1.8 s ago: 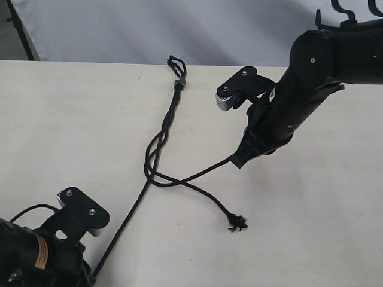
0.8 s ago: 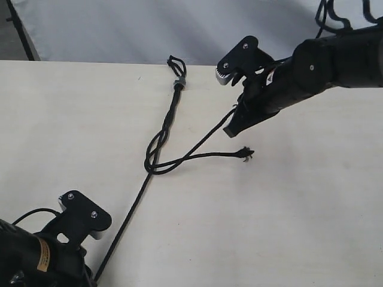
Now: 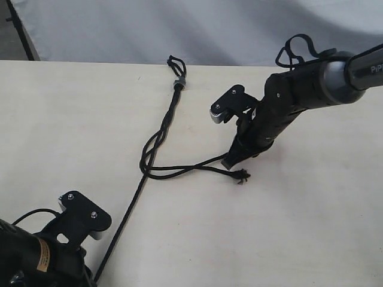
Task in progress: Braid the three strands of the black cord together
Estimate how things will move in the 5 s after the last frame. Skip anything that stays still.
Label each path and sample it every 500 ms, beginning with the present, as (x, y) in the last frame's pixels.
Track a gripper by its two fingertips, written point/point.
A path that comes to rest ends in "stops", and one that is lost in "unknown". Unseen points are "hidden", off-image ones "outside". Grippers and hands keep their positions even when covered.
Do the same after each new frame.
black cord: (160, 163) (160, 164) (159, 165) (158, 169) (156, 174) (155, 178) (155, 178) (153, 177) (154, 177) (157, 176) (160, 175)
left gripper: (92, 286)/(96, 283) (92, 286)/(96, 283) (92, 286)/(96, 283) (92, 286)/(96, 284) (92, 286)/(96, 284) (92, 286)/(96, 284) (91, 286)/(97, 284) (90, 286)/(107, 286) (99, 286)/(124, 281) (131, 286)/(141, 262) (162, 285)/(157, 242)
right gripper: (226, 167)/(225, 160) (229, 151)/(244, 154) (222, 181)/(242, 179) (201, 216)/(219, 215) (180, 251)/(196, 251) (159, 286)/(174, 286) (173, 285)/(176, 279) (176, 286)/(181, 281) (175, 279)/(187, 277) (181, 262)/(190, 258) (187, 245)/(192, 238)

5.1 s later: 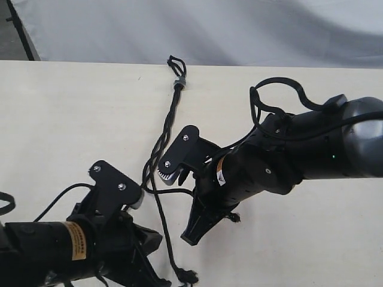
black cord: (160, 175) (162, 175) (162, 175) (162, 175) (169, 173) (171, 177) (171, 177) (171, 179) (170, 180) stops
left gripper: (169, 285)/(160, 238) (190, 286)/(177, 263) (193, 285)/(180, 263) (199, 282)/(186, 263) (151, 286)/(155, 280) (133, 286)/(138, 281) (133, 286)/(138, 281) (149, 286)/(146, 282) (176, 286)/(158, 283) (202, 286)/(171, 284) (164, 286)/(152, 281)
right gripper: (189, 242)/(193, 234) (189, 242)/(193, 234) (189, 241)/(193, 234) (190, 239)/(194, 231) (208, 222)/(212, 215) (212, 231)/(215, 224) (210, 225)/(213, 210) (227, 226)/(222, 193) (252, 238)/(236, 195) (276, 250)/(251, 196) (281, 252)/(254, 197)

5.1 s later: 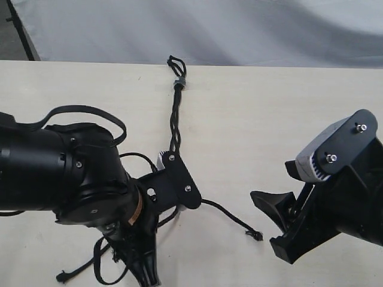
black cord: (171, 183) (170, 182) (169, 182) (172, 183) (173, 183) (173, 184) (171, 183) (174, 184) (178, 184) (181, 184) (182, 184)
left gripper: (153, 286)/(147, 280) (139, 280)/(134, 274) (125, 274)/(122, 267) (158, 284)/(152, 281) (139, 278)/(136, 272) (118, 284)/(115, 279) (113, 269)/(110, 263) (133, 286)/(130, 282) (146, 286)/(154, 283) (144, 286)/(152, 282) (149, 283)/(159, 265)

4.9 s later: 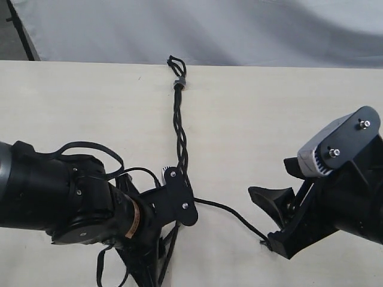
left gripper: (150, 286)/(158, 275) (133, 263)/(145, 225) (76, 220)/(77, 179) (71, 219)/(70, 171) (48, 226)/(57, 164) (26, 233)/(44, 157) outside outside outside outside outside
right gripper: (279, 248)/(251, 191) (258, 250)/(236, 199) (175, 277)/(175, 236) (155, 281)/(169, 232) (169, 267)/(173, 205) (183, 254)/(178, 177) (186, 251)/(179, 172) stops

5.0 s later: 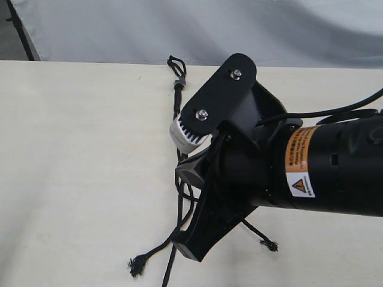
right gripper: (186, 251)/(179, 172) (186, 251)/(179, 172) (186, 251)/(179, 172) (209, 255)/(197, 175) (326, 277)/(284, 192) outside outside outside outside outside outside

